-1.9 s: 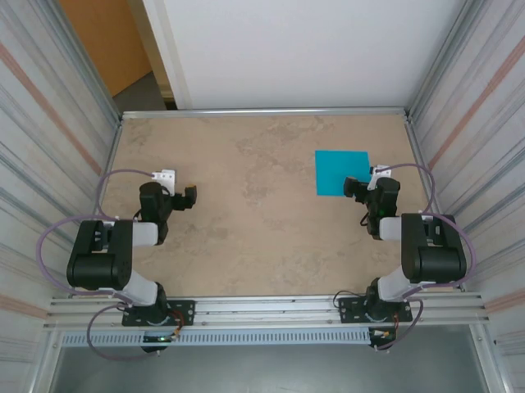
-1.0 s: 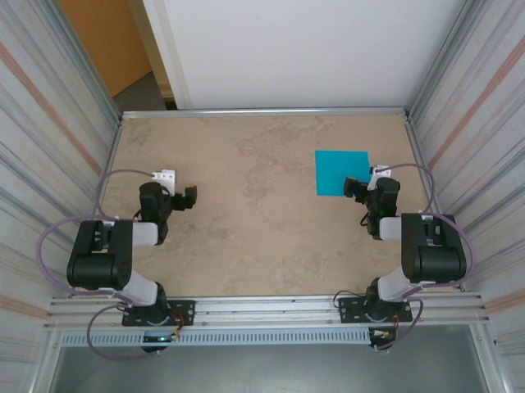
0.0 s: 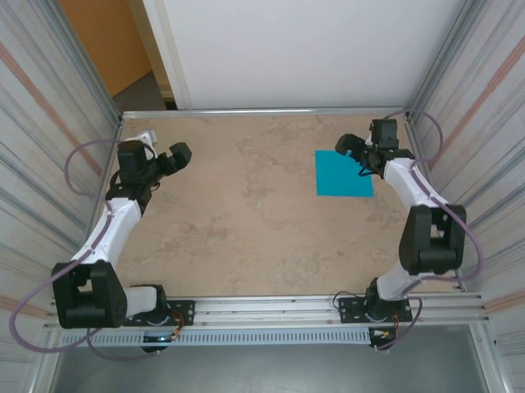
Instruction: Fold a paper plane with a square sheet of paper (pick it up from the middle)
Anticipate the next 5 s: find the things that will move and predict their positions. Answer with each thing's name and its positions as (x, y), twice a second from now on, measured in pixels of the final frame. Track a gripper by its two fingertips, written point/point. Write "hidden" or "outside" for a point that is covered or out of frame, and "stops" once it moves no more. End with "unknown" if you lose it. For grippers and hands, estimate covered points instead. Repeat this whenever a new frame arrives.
teal square paper sheet: (343, 173) (343, 173) (343, 173) (335, 181) (320, 196) (303, 211) (299, 214) (298, 215) (275, 215) stops
robot's left gripper: (164, 159)/(186, 149) (231, 180)/(247, 171) (261, 192)/(272, 185) (260, 189)/(268, 183) (248, 190)/(255, 184) (273, 205)/(278, 201) (277, 210)/(280, 208) (273, 215)/(276, 213) (252, 213)/(255, 211) stops
robot's right gripper: (342, 146)/(366, 159) (335, 164)/(351, 178) (338, 167)/(348, 176) (331, 176)/(342, 184) (295, 208)/(307, 216) (312, 188)/(322, 195) (311, 196)/(320, 202) (304, 204)/(313, 210) (290, 206)/(300, 212) (297, 211)/(305, 215) (296, 215)/(301, 218)

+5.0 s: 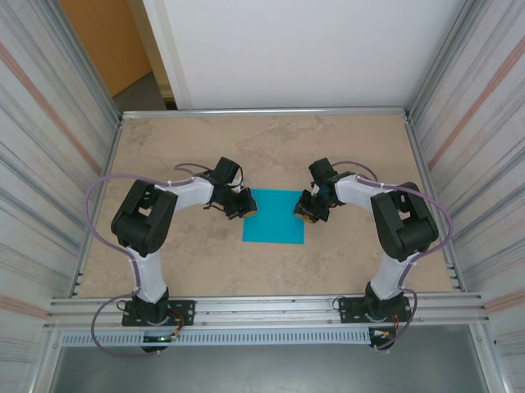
teal square paper sheet: (274, 215) (272, 214) (272, 210) (272, 206) (274, 204) (278, 204) (274, 203) (266, 206) (261, 210) (261, 209) (262, 205)
robot's left gripper: (256, 213)/(257, 212) (256, 213)/(256, 213) (260, 214)/(260, 214) (263, 212)/(264, 211) (265, 209)/(269, 207) (268, 209)/(278, 204) (265, 207)/(275, 202) (240, 205)/(250, 201) (228, 202)/(239, 198) (244, 212)/(250, 210) (248, 209)/(256, 205)
robot's right gripper: (296, 215)/(301, 218) (296, 214)/(300, 216) (290, 212)/(294, 214) (285, 209)/(288, 211) stops

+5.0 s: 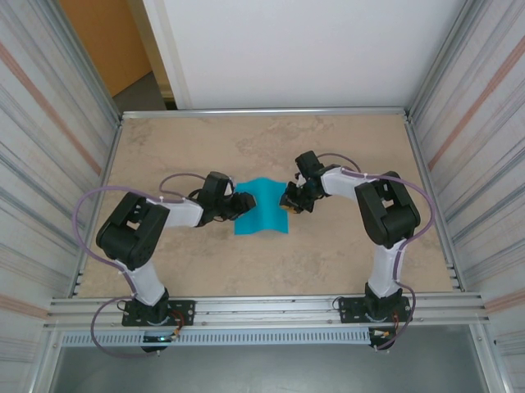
teal square paper sheet: (262, 205) (259, 202) (257, 203) (257, 202) (265, 189) (270, 183) (269, 184) (268, 189) (276, 190) (262, 199) (274, 205)
robot's left gripper: (248, 210)/(255, 205) (250, 208)/(262, 200) (251, 211)/(262, 205) (250, 205)/(254, 203) (265, 184)/(267, 182) (265, 187)/(267, 185) (264, 189)/(266, 187) (254, 194)/(263, 186) (232, 196)/(246, 183) (232, 201)/(245, 189) (244, 213)/(258, 205)
robot's right gripper: (282, 207)/(285, 209) (274, 204)/(278, 206) (266, 206)/(269, 208) (280, 194)/(290, 200) (279, 178)/(290, 185) (279, 182)/(284, 185) (280, 183)/(283, 184) (284, 187)/(284, 187) (283, 174)/(283, 174) (270, 189)/(270, 189) (275, 201)/(275, 201)

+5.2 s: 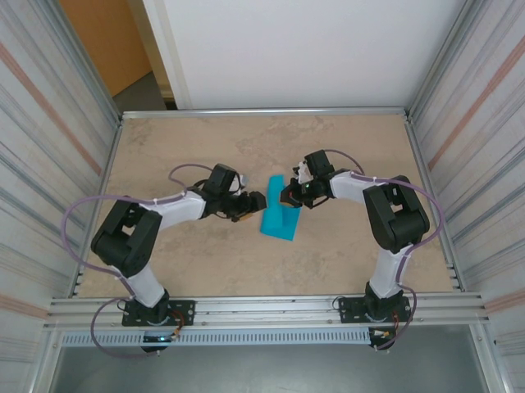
robot's left gripper: (253, 214)/(266, 207) (265, 212)/(277, 209) (266, 213)/(277, 211) (265, 214)/(275, 212) (265, 216)/(274, 215) stops
robot's right gripper: (279, 201)/(279, 201) (289, 209)/(290, 209) (290, 211)/(290, 211) (291, 207)/(296, 210) (304, 200)/(309, 203) (308, 202)/(313, 205) (306, 202)/(310, 205) (292, 209)/(295, 211) (288, 208)/(290, 210) stops

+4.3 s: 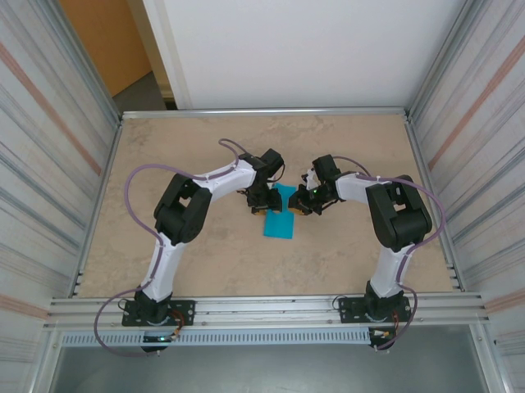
robot's left gripper: (265, 218)/(276, 217) (265, 218)/(276, 217) (265, 218)/(275, 217) (263, 208)/(273, 205) (281, 208)/(284, 207) (279, 212)/(280, 211) (262, 211)/(264, 210) (279, 203)/(280, 202) (268, 202)/(269, 202) (271, 195)/(272, 195) (275, 198)/(276, 197)

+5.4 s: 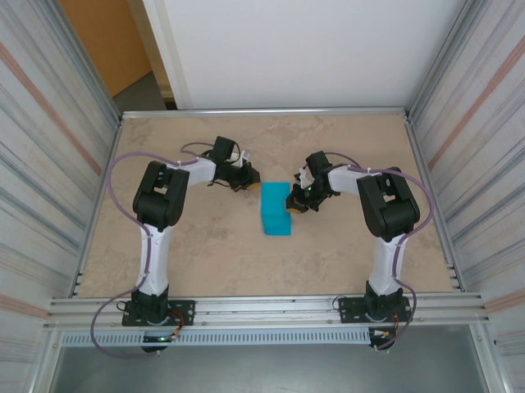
robot's left gripper: (260, 183)/(261, 183) (269, 184)/(270, 183) (266, 184)/(268, 183) (256, 181)/(258, 180) (275, 212)/(276, 212) (263, 216)/(265, 215) (271, 218)/(272, 217) (258, 224)/(260, 223) (271, 219)/(272, 219) (260, 219)/(262, 219) (269, 215)/(270, 215)

